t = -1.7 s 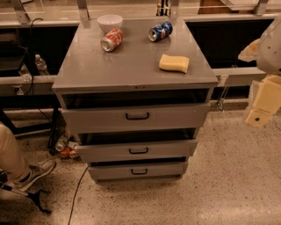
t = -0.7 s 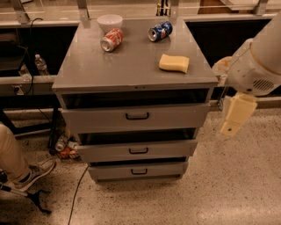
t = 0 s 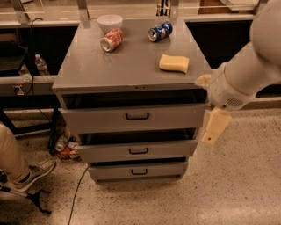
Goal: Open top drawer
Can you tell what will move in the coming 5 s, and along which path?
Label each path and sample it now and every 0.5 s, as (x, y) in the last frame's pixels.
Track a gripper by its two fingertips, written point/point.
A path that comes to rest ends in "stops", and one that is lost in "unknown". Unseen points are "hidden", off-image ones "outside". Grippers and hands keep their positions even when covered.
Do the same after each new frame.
gray drawer with black handle: (136, 110) (136, 110) (136, 110) (136, 110) (136, 110) (136, 110) (136, 110) (136, 111) (137, 112) (137, 115) (137, 118)
robot gripper: (195, 82)/(205, 142) (191, 88)/(198, 145) (186, 93)/(191, 147) (182, 97)/(185, 148) (177, 96)/(180, 145) (172, 95)/(174, 141) (167, 97)/(169, 137) (164, 101)/(165, 132) (166, 105)/(166, 125) (166, 110)/(167, 126) (170, 116)/(170, 128)

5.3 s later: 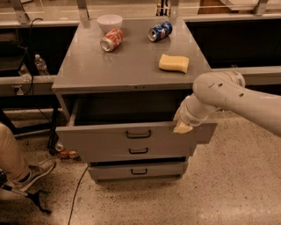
gray drawer with black handle: (137, 120) (137, 120) (137, 120) (137, 120) (137, 120) (137, 120) (137, 120) (137, 121) (137, 123) (138, 129) (138, 132)
robot gripper: (173, 120)/(174, 131) (173, 120)/(174, 131) (173, 120)/(174, 131) (173, 120)/(174, 131) (173, 120)/(174, 131) (174, 115)/(175, 136) (176, 102)/(177, 150) (177, 112)/(178, 146) (183, 121)/(182, 139) (187, 134)/(187, 149) (190, 139)/(190, 154)

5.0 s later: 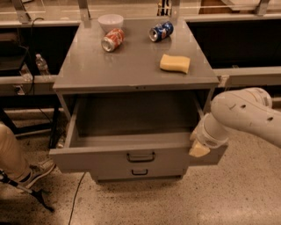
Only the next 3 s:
robot gripper: (190, 139)/(190, 154) (191, 142)/(190, 157) (192, 144)/(191, 160) (193, 146)/(192, 163) (193, 146)/(192, 163) (200, 133)/(195, 176) (209, 121)/(201, 175)

